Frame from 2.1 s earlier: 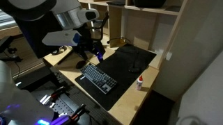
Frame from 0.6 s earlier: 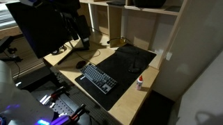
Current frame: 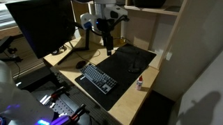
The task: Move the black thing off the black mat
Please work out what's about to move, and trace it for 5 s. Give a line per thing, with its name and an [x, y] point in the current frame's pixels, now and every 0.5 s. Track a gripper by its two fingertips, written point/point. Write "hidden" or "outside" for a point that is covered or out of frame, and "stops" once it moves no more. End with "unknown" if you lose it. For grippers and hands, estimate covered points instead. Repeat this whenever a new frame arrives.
gripper: [110, 55]/[106, 47] [112, 56]/[111, 48] [125, 55]/[126, 47] [125, 58]/[129, 51] [131, 57]/[138, 52] [131, 58]/[138, 53] [132, 64]/[139, 59] [132, 67]/[139, 62] [132, 67]/[139, 63] [130, 68]/[137, 64] [132, 68]/[136, 66]

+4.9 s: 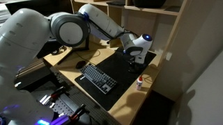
gripper: [132, 68]/[136, 65] [133, 68]/[135, 67] [134, 64]/[135, 63] [128, 61]/[131, 59] [129, 67]/[135, 64] [132, 70]/[135, 68] [132, 70]/[135, 69] [131, 68]/[138, 65] [129, 66]/[135, 63] [131, 65]/[132, 64] [130, 65]/[131, 64]

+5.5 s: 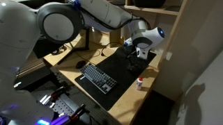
black gooseneck microphone: [128, 62] [120, 61] [113, 59] [106, 56] [102, 54] [99, 56] [96, 56] [98, 56] stops
gripper: [126, 60]/[127, 59] [116, 53]/[117, 52] [109, 52]/[110, 51] [102, 46]/[102, 45] [95, 39]/[95, 38] [94, 41]/[95, 40] [101, 50]/[104, 46] [102, 55]/[105, 52] [102, 53]/[106, 49] [100, 50]/[104, 47] [99, 52]/[102, 49]

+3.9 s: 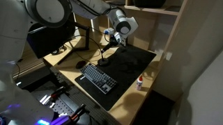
black gooseneck microphone: [99, 56] [99, 56] [99, 56] [99, 56] [99, 56] [99, 56] [97, 57] [95, 58] [96, 58] [100, 58] [100, 58]
gripper: [102, 53]/[106, 50] [101, 50]/[105, 47] [99, 51]/[103, 47] [96, 57]/[100, 54] [99, 58]/[101, 57] [101, 58]/[102, 57] [99, 57]/[99, 57] [95, 50]/[95, 49] [96, 52]/[98, 51] [97, 56]/[99, 54] [98, 58]/[100, 56]

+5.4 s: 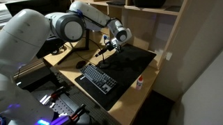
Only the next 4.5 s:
black gooseneck microphone: [100, 58] [101, 60] [101, 61] [102, 50] [101, 47] [99, 51] stops
gripper: [96, 57]/[98, 56] [96, 55]/[96, 55] [96, 56]/[96, 56] [96, 48]/[96, 47] [95, 41]/[95, 41] [92, 46]/[92, 45] [89, 44]/[89, 43] [89, 44]/[90, 43] [95, 47]/[97, 46] [105, 51]/[108, 49]

